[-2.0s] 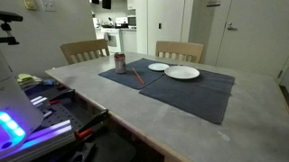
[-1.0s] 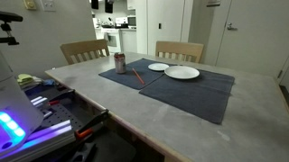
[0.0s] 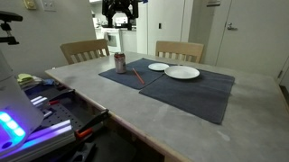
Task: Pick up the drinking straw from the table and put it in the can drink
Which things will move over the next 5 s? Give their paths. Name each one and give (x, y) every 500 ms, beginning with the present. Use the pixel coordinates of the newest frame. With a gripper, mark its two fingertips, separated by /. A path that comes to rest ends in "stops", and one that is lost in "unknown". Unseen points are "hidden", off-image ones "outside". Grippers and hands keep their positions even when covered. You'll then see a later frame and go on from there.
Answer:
gripper: (130, 30)/(112, 28) (134, 36)/(116, 35) (138, 49)/(121, 49) (137, 48)/(120, 48) (136, 57)/(119, 57) (140, 65)/(123, 66) (144, 69)/(128, 72) (143, 76)/(129, 80) (149, 77)/(136, 81) (151, 79)/(142, 82) (149, 80)/(144, 82)

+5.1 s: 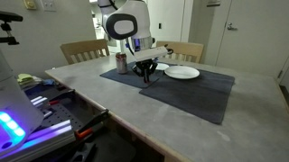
orange drinking straw: (144, 76) (145, 76) (143, 74) (142, 61) (142, 36) (142, 16) (139, 13) (130, 12) (124, 19) (124, 24) (125, 27)
gripper: (148, 81)/(145, 82) (150, 82)/(148, 83) (141, 81)/(140, 81) (145, 64)/(143, 65) (152, 30)/(150, 30) (142, 10)/(141, 10) (143, 6)/(141, 7) outside (129, 6)/(128, 6) (133, 7)/(132, 6) (131, 10)/(131, 9)

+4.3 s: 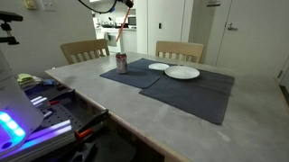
orange drinking straw: (124, 23) (124, 25) (125, 28) (126, 30) (126, 33) (126, 35) (123, 37) (126, 36) (126, 36) (124, 41) (122, 48)
gripper: (132, 6)/(131, 6) (132, 9)/(131, 8) (132, 11)/(131, 10) (133, 14)/(132, 14) (132, 18)/(132, 18) (131, 19)/(131, 19) (127, 23)/(127, 23) (131, 21)/(131, 20) (131, 20)/(131, 20) (132, 21)/(129, 20) (132, 20)/(126, 18)

